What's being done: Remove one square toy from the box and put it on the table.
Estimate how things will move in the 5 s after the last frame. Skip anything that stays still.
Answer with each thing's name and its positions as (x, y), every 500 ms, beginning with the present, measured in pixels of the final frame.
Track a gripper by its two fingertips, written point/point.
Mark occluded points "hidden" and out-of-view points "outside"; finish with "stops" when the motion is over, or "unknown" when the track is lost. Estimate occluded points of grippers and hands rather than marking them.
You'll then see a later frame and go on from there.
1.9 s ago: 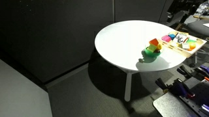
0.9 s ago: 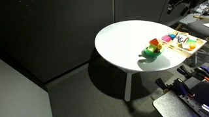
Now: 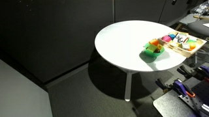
gripper: (187, 4)/(173, 5) (190, 8)/(175, 9) (189, 12)/(175, 13) (186, 16)/(174, 17) (186, 16)/(173, 17) (186, 20)/(174, 21) (186, 25)/(174, 26) (187, 28)/(175, 30) (187, 30)/(175, 31) (187, 32)/(175, 31) (187, 35)/(176, 34)

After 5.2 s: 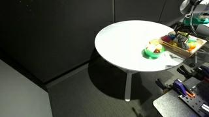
black and white patterned cube: (181, 39) (180, 37) (178, 35) (172, 33) (165, 30) (159, 30) (152, 34) (146, 43) stops
gripper: (187, 36)/(176, 35) (184, 36)/(177, 36) (181, 32)/(178, 32) (177, 26)/(175, 26) (168, 25)/(166, 25) (159, 28)/(158, 27) (157, 29)/(152, 29) (162, 27)/(152, 26) (170, 24)/(159, 23) (179, 22)/(167, 22) (187, 19)/(175, 21)

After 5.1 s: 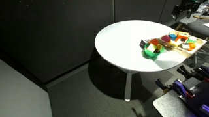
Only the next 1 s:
gripper: (188, 18)/(175, 21) (186, 21)/(174, 25) (187, 23)/(177, 27)

